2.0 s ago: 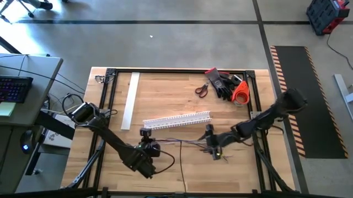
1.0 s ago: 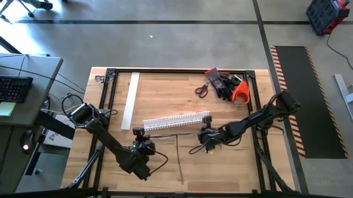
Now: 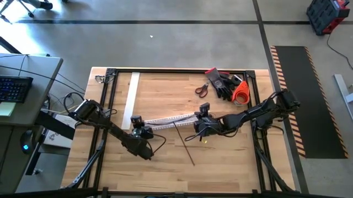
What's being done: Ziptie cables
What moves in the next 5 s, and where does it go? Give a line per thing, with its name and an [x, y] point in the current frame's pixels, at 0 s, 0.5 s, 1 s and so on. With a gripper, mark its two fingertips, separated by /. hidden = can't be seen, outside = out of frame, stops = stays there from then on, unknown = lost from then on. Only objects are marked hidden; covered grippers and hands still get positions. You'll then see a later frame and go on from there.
bundle of thin cables: [178, 122] [178, 121] [179, 121] [180, 121] [180, 120] [181, 120] [181, 119] [181, 119] [184, 119] stops
robot's left gripper: [144, 122]/[144, 125] [148, 121]/[149, 125] [156, 123]/[158, 128] [157, 124]/[159, 128] [159, 125]/[160, 130] [159, 125]/[160, 130] [159, 125]/[160, 130] [159, 125]/[160, 130] [163, 128]/[164, 133] stops
robot's right gripper: [195, 113]/[195, 113] [194, 113]/[194, 113] [195, 113]/[195, 112] [197, 114]/[197, 108] [203, 111]/[203, 106] [207, 113]/[208, 108] [208, 110]/[208, 110] [206, 111]/[206, 111] [212, 113]/[212, 113] [213, 112]/[212, 106] [210, 110]/[210, 104]

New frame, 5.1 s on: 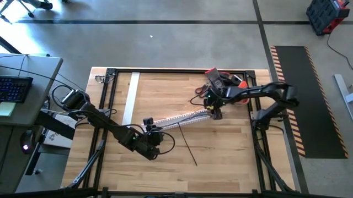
robot's left gripper: [163, 129]/[164, 134] [163, 130]/[164, 135] [163, 130]/[164, 135] [163, 130]/[164, 135] [163, 131]/[164, 136] [166, 131]/[167, 136] [176, 129]/[177, 134] [180, 123]/[182, 127] [181, 126]/[181, 126] stops
robot's right gripper: [209, 110]/[209, 105] [209, 104]/[209, 103] [211, 109]/[211, 109] [217, 113]/[217, 112] [216, 108]/[216, 103] [195, 126]/[194, 122] [186, 131]/[186, 127] [186, 130]/[186, 125] [186, 131]/[186, 126] [183, 132]/[183, 129] [183, 133]/[183, 130]

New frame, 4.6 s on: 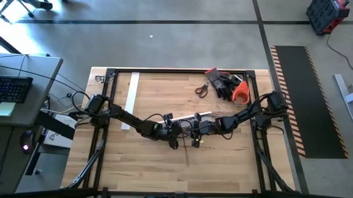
black zip tie: [186, 146] [190, 145] [190, 145] [186, 147] [189, 146] [191, 145] [193, 145] stops
robot's right gripper: [183, 132]/[183, 129] [183, 132]/[183, 130] [186, 135]/[187, 130] [184, 136]/[186, 132] [182, 138]/[184, 134] [184, 139]/[185, 137] [187, 139]/[187, 139] [190, 140]/[190, 137] [190, 139]/[192, 132] [187, 139]/[189, 136] [187, 138]/[188, 135]

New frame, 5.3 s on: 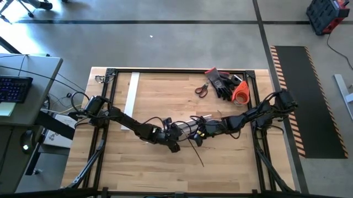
black zip tie: [193, 147] [194, 149] [194, 148] [194, 148] [195, 145] [198, 143] [199, 143] [198, 145] stops
robot's left gripper: [182, 133]/[182, 133] [183, 133]/[183, 133] [183, 133]/[183, 133] [183, 133]/[183, 133] [183, 133]/[183, 133] [183, 134]/[183, 134] [183, 134]/[183, 134] [183, 134]/[183, 134] [183, 135]/[183, 135] [185, 136]/[185, 136] [184, 138]/[184, 141]
robot's right gripper: [187, 137]/[188, 135] [188, 138]/[188, 138] [187, 139]/[188, 137] [186, 141]/[187, 139] [186, 140]/[187, 140] [187, 139]/[187, 139] [188, 141]/[188, 141] stops

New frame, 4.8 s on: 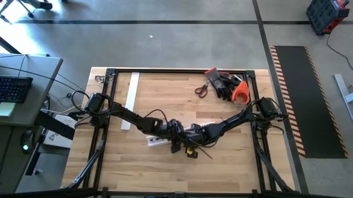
black zip tie: [197, 147] [199, 146] [196, 142] [194, 140] [193, 141] [193, 141] [192, 141] stops
robot's right gripper: [188, 144]/[188, 144] [188, 143]/[188, 143] [187, 144]/[187, 144] [187, 145]/[187, 145] [186, 145]/[186, 145] [189, 147]/[189, 146] [201, 144]/[202, 138] [188, 144]/[189, 139] [186, 142]/[186, 142] stops

